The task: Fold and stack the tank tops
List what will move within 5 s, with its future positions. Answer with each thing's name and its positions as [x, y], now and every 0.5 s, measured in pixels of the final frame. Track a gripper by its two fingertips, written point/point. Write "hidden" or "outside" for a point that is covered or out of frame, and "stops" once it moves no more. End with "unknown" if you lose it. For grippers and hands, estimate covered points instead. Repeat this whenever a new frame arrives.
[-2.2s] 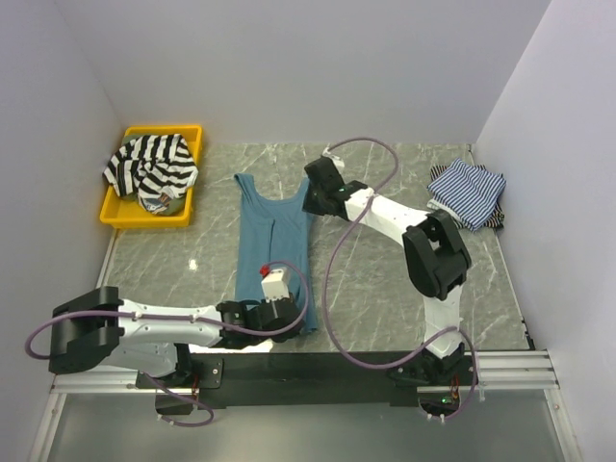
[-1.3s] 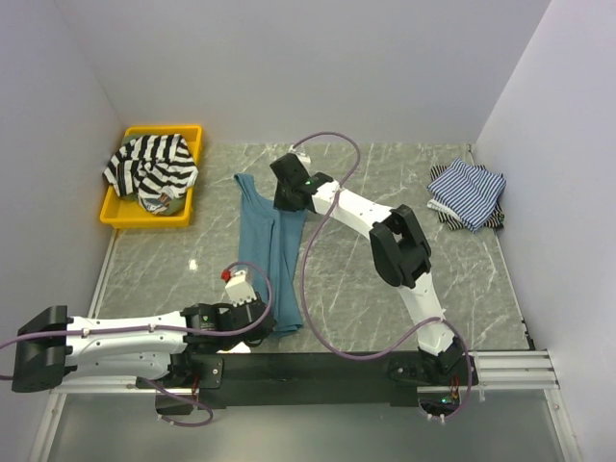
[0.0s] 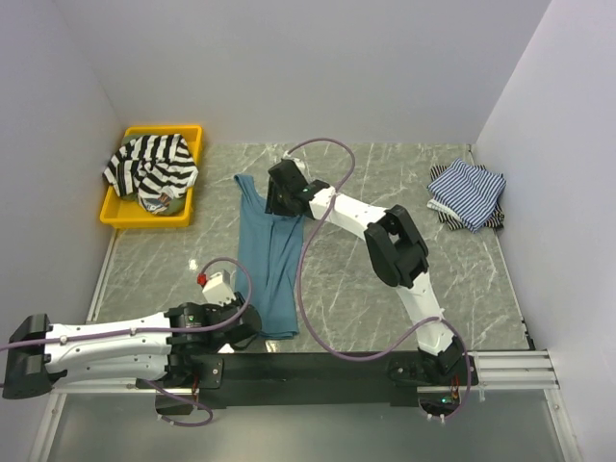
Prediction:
robot's left gripper: [250, 324]/[258, 320] [255, 308]/[262, 305] [258, 309]/[264, 307] [263, 312]/[268, 310] [262, 314]/[267, 312] [262, 316]/[264, 315] [264, 317]/[264, 317] [259, 308]/[267, 305] [279, 304]/[283, 303] [290, 307]/[293, 307] [291, 308]/[294, 307]
robot's right gripper: [267, 210]/[279, 211] [274, 197]/[282, 197] [274, 221]/[285, 218] [277, 223]/[286, 220] [279, 221]/[279, 221] [271, 218]/[271, 218] [267, 220]/[267, 220] [263, 223]/[273, 221] [306, 182]/[319, 184] [324, 195]/[331, 197] [322, 199]/[327, 200]

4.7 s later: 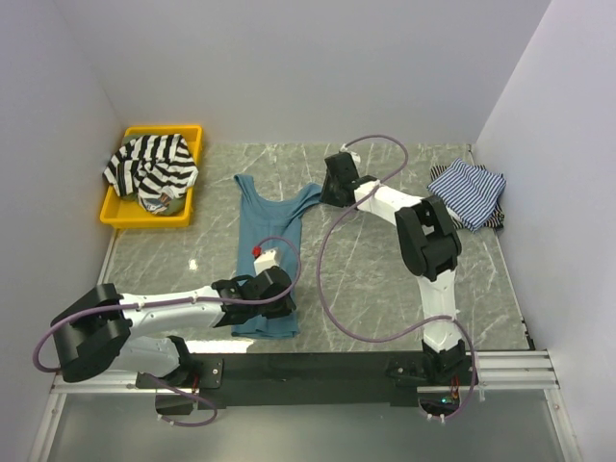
robot's left gripper: [291, 307]/[294, 306] [290, 310]/[293, 309] [291, 310]/[294, 309] [289, 309]/[292, 309] [285, 306]/[288, 305] [275, 296]/[279, 295] [270, 247]/[281, 243] [284, 194]/[301, 190] [294, 173]/[313, 173] [294, 180]/[312, 182] [298, 183]/[315, 186]
robot's right gripper: [322, 199]/[328, 200] [322, 193]/[322, 193] [319, 180]/[319, 180] [309, 183]/[309, 183] [298, 181]/[301, 182] [286, 188]/[292, 190] [291, 174]/[301, 177] [347, 171]/[358, 177] [350, 190]/[361, 196] stops

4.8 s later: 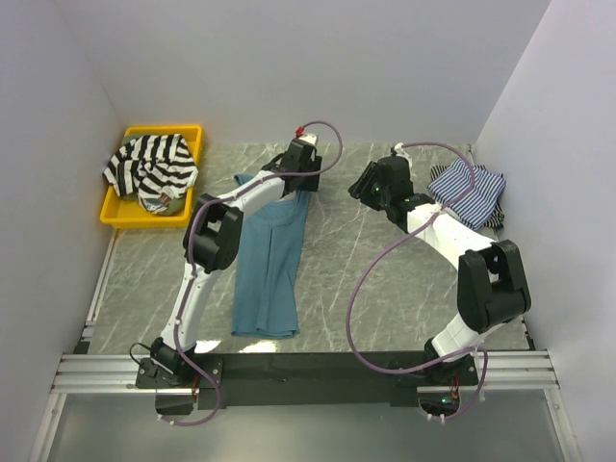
robot's left gripper: [297, 182]/[315, 185] [303, 183]/[317, 185] [307, 187]/[314, 189] [309, 185]/[310, 185] [290, 179]/[291, 179] [289, 181]/[294, 179] [284, 179]/[297, 174] [270, 174]/[284, 167] [229, 272]/[244, 262] [220, 310]/[237, 295] [224, 324]/[238, 310]
robot's right gripper: [351, 189]/[361, 195] [351, 190]/[361, 195] [350, 190]/[360, 195] [349, 189]/[359, 194] [346, 193]/[355, 198] [338, 198]/[347, 203] [333, 205]/[344, 209] [323, 224]/[335, 226] [315, 288]/[328, 287] [295, 329]/[311, 325] [285, 331]/[300, 328]

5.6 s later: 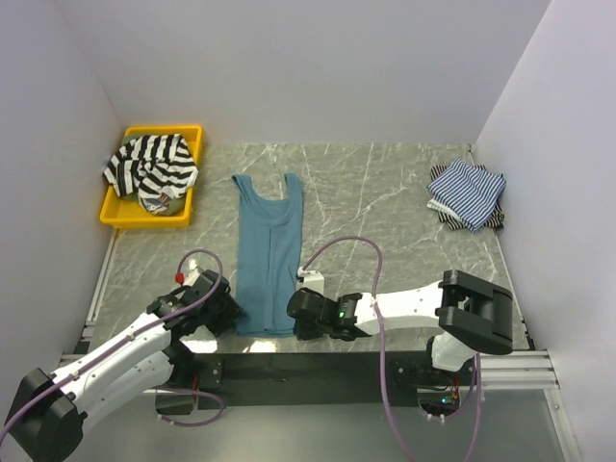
teal tank top: [269, 259] [273, 260] [275, 263] [276, 271] [274, 258] [273, 248] stops
robot's left gripper: [234, 325]/[245, 314] [243, 334]/[255, 325] [262, 342]/[262, 342] [254, 348]/[254, 348] [247, 303]/[247, 303] [245, 262]/[245, 262] [239, 253]/[252, 243] [241, 240]/[250, 231] [239, 247]/[248, 238] [250, 232]/[256, 225] [243, 227]/[252, 218]
robot's right gripper: [296, 331]/[296, 331] [314, 328]/[314, 328] [316, 329]/[316, 329] [319, 340]/[319, 340] [309, 298]/[309, 298] [302, 258]/[302, 258] [292, 240]/[305, 238] [290, 239]/[304, 237] [283, 249]/[297, 246] [299, 233]/[300, 232] [305, 227]/[313, 227]

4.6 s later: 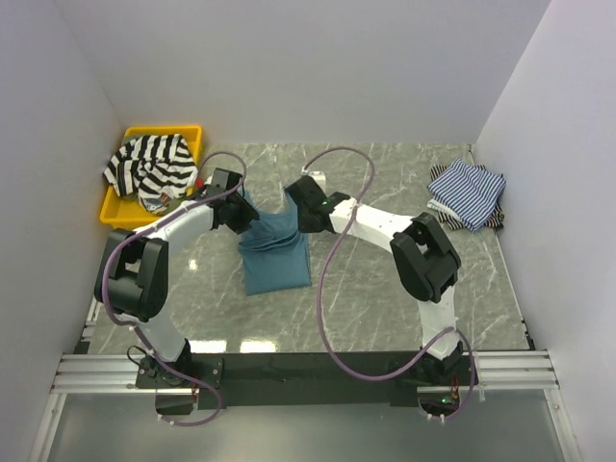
robot's left gripper: [251, 226]/[258, 219] [235, 235]/[245, 225] [237, 255]/[237, 255] [248, 232]/[248, 231] [246, 228]/[251, 223] [223, 201]/[228, 194] [224, 208]/[224, 208] [231, 201]/[232, 200] [236, 193]/[237, 192] [248, 193]/[248, 192] [249, 190]/[252, 186]
robot's right gripper: [307, 227]/[307, 227] [296, 233]/[305, 232] [272, 250]/[280, 246] [282, 236]/[291, 234] [296, 234]/[305, 233] [297, 227]/[306, 226] [287, 218]/[296, 216] [283, 214]/[293, 212] [283, 215]/[292, 213] [283, 221]/[292, 219] [291, 231]/[301, 229]

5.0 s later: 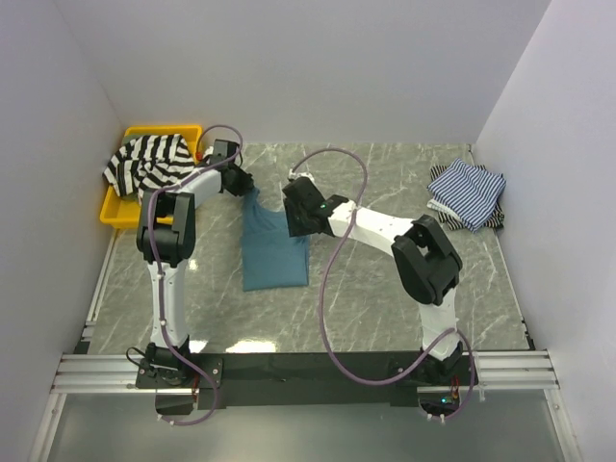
teal tank top: [275, 244] [275, 241] [275, 241] [275, 241] [275, 241] [275, 241] [276, 241] [276, 242] [276, 246] [275, 265] [283, 264]
robot's left gripper: [250, 190]/[252, 186] [249, 182]/[258, 172] [234, 199]/[244, 187] [223, 287]/[236, 273] [234, 284]/[245, 271] [246, 287]/[256, 277] [244, 290]/[253, 279] [247, 290]/[254, 282] [252, 285]/[252, 285] [246, 311]/[246, 311] [247, 286]/[247, 286]
robot's right gripper: [291, 231]/[301, 229] [299, 242]/[314, 240] [304, 265]/[319, 265] [295, 279]/[309, 280] [296, 278]/[303, 279] [302, 278]/[302, 278] [308, 277]/[308, 277] [309, 277]/[309, 277] [310, 277]/[310, 277] [301, 306]/[301, 306] [301, 295]/[301, 295]

